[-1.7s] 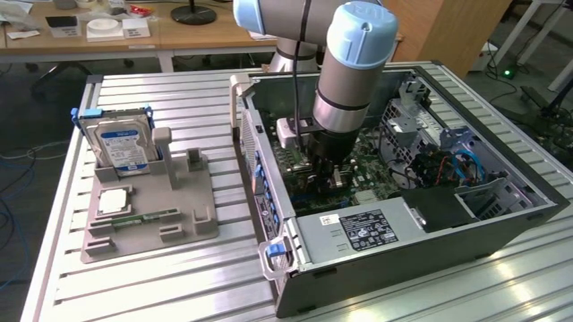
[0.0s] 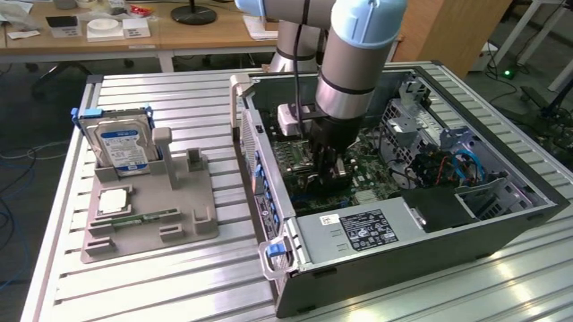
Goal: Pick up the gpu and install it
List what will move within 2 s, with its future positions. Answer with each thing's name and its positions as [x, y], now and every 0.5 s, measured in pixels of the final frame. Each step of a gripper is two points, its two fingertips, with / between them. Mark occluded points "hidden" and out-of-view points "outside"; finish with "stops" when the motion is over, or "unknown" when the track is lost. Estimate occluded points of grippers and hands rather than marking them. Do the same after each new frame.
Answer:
gripper: [316, 178]/[320, 188] [318, 171]/[322, 182] [318, 169]/[323, 180] [320, 162]/[325, 173] [322, 165]/[323, 170]

